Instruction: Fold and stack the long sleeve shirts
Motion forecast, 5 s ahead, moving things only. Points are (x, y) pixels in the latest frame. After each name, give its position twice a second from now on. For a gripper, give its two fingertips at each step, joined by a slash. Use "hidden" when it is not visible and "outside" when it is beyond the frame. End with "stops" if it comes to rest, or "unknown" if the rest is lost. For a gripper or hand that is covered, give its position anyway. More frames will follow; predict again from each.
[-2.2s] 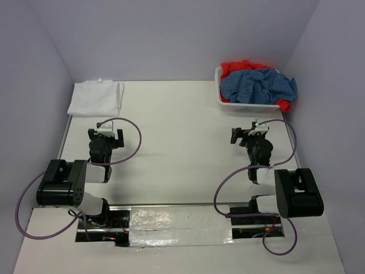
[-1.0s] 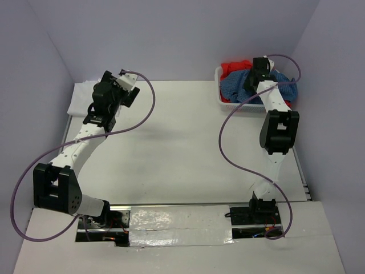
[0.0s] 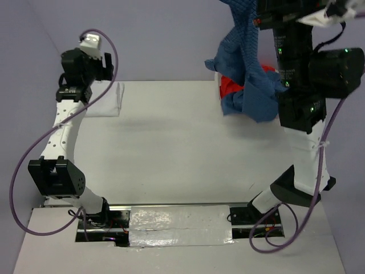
blue checked long sleeve shirt: (246, 68) (212, 134) (192, 171) (192, 170) (181, 157) (168, 141) (168, 140) stops
robot's left gripper: (96, 63)/(114, 66) (83, 62)/(102, 64) (116, 93)/(131, 99) (160, 153)/(163, 169) (147, 117)/(154, 129) (142, 63)/(156, 75) (136, 133)/(140, 151) (136, 161)/(138, 175) (112, 132)/(112, 132) (140, 105)/(147, 117) (128, 139)/(138, 153)
robot's right gripper: outside outside (167, 108)/(177, 103) (202, 139)/(217, 137) (193, 163)/(197, 161) (170, 126)/(182, 122) (229, 116)/(244, 124) (229, 119)/(243, 128) (235, 116)/(235, 116) (211, 109)/(211, 109) (218, 120)/(218, 120)

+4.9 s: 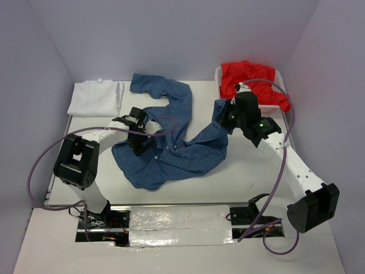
blue checked long sleeve shirt: (169, 139) (170, 133) (173, 123) (176, 123) (176, 123) (174, 114) (168, 104) (159, 116) (158, 119) (160, 118) (168, 99)
robot's left gripper: (130, 139)/(140, 153) (141, 124)/(141, 124) (145, 78)/(157, 91) (116, 128)/(129, 132) (128, 132)/(140, 135) (131, 129)/(131, 129) (100, 87)/(100, 87) (107, 108)/(113, 113) (116, 113)/(122, 125) (128, 153)/(129, 168) (123, 139)/(123, 139)
robot's right gripper: (217, 119)/(217, 119) (220, 135)/(220, 135) (216, 136)/(229, 140) (204, 136)/(215, 135) (195, 150)/(207, 148) (203, 146)/(203, 146) (221, 94)/(221, 94) (208, 112)/(208, 112) (201, 113)/(201, 113) (202, 119)/(202, 119) (211, 113)/(211, 113)

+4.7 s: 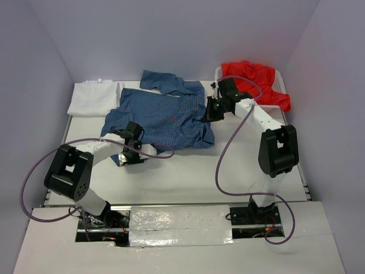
blue checked long sleeve shirt: (161, 118) (172, 90) (179, 96) (176, 119) (172, 135) (172, 137) (172, 138) (172, 141) (173, 142) (174, 140) (176, 136)
robot's left gripper: (125, 156)/(126, 164) (127, 88)/(127, 88) (112, 54)/(112, 54) (107, 154)/(107, 154) (103, 168)/(103, 168) (104, 167)/(104, 167) (103, 175)/(103, 175) (106, 175)/(106, 175) (109, 174)/(109, 174) (111, 174)/(111, 174) (105, 172)/(105, 172)
robot's right gripper: (203, 121)/(203, 121) (218, 66)/(218, 66) (239, 59)/(239, 59) (213, 156)/(213, 156) (210, 160)/(224, 163) (223, 143)/(236, 150) (228, 142)/(231, 144) (233, 138)/(243, 146) (232, 153)/(245, 163) (231, 170)/(231, 170) (260, 142)/(260, 142)

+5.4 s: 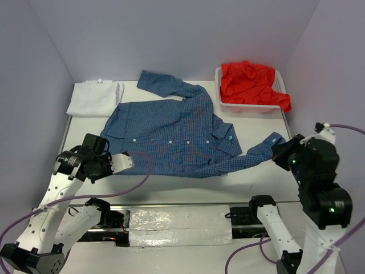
blue checked long sleeve shirt: (178, 132) (176, 132) (170, 132) (169, 131) (169, 131) (169, 131) (169, 132) (169, 133) (167, 136) (165, 142) (165, 143)
robot's left gripper: (101, 172)/(101, 172) (114, 153)/(114, 153) (108, 151)/(108, 151) (113, 146)/(113, 146) (108, 144)/(114, 150) (92, 137)/(107, 145) (96, 153)/(111, 159) (105, 159)/(109, 160) (105, 171)/(105, 171) (89, 155)/(104, 163) (167, 99)/(168, 101)
robot's right gripper: (275, 145)/(275, 145) (251, 111)/(251, 111) (235, 92)/(235, 92) (221, 89)/(221, 89) (212, 86)/(217, 87) (200, 90)/(220, 91) (216, 158)/(233, 166) (219, 166)/(221, 167) (222, 166)/(222, 166) (220, 170)/(234, 179) (234, 158)/(234, 159)

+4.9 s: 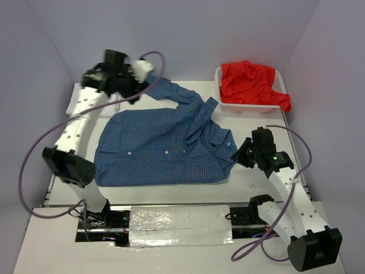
robot's left gripper: (132, 90)/(140, 99) (197, 113)/(203, 124) (202, 116)/(209, 127) (202, 120)/(202, 120) (194, 106)/(194, 106) (196, 131)/(196, 131) (197, 128)/(197, 128) (197, 124)/(197, 127) (188, 101)/(190, 119) (177, 122)/(182, 143) (183, 128)/(189, 147)
robot's right gripper: (232, 158)/(234, 159) (234, 160)/(236, 162) (235, 160)/(238, 162) (235, 162)/(237, 164) (233, 161)/(235, 161) (218, 132)/(231, 132) (201, 137)/(214, 131) (204, 139)/(204, 139) (196, 132)/(196, 132) (198, 128)/(198, 128) (198, 128)/(198, 128)

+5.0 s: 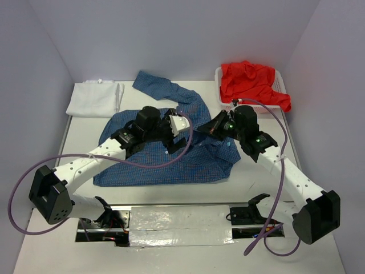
robot's left gripper: (180, 125)/(187, 144) (187, 124)/(194, 143) (194, 129)/(197, 136) (192, 126)/(192, 126) (168, 114)/(168, 114) (170, 109)/(170, 109) (172, 99)/(172, 99) (177, 114)/(177, 114) (178, 117)/(178, 117) (179, 120)/(179, 120) (179, 122)/(179, 122)
robot's right gripper: (198, 128)/(198, 128) (198, 127)/(198, 127) (198, 130)/(198, 130) (202, 116)/(212, 121) (213, 143)/(223, 147) (213, 152)/(224, 156) (210, 152)/(221, 155) (203, 125)/(212, 117) (184, 123)/(189, 109) (180, 121)/(180, 120) (179, 129)/(181, 122)

